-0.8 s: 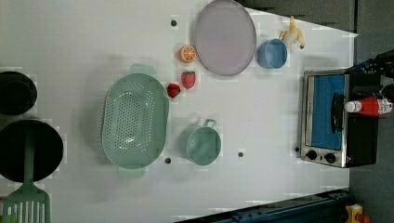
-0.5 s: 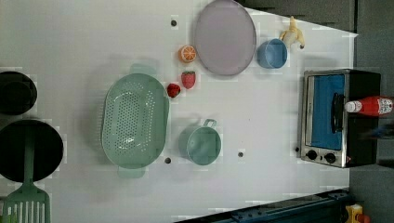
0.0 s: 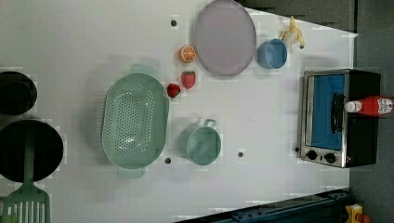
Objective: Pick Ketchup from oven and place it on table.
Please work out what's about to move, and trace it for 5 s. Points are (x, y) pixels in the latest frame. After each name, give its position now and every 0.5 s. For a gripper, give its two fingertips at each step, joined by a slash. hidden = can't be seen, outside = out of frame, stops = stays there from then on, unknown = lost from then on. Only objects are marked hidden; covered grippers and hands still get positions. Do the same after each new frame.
red ketchup bottle: (371, 106) (371, 106) (371, 106) (371, 106) (372, 105) (373, 103) (383, 108) (383, 113) (348, 112) (312, 112) (281, 113)
black robot gripper: outside outside outside outside outside (379, 94)/(380, 115) outside outside outside outside (278, 99)/(292, 118)

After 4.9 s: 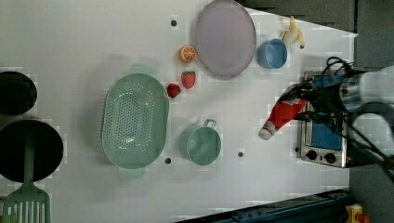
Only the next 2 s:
red ketchup bottle: (284, 112) (271, 117) (257, 122) (252, 124) (252, 124)
black robot gripper: (280, 99)/(294, 118) (273, 98)/(287, 117) (266, 96)/(280, 117) outside outside

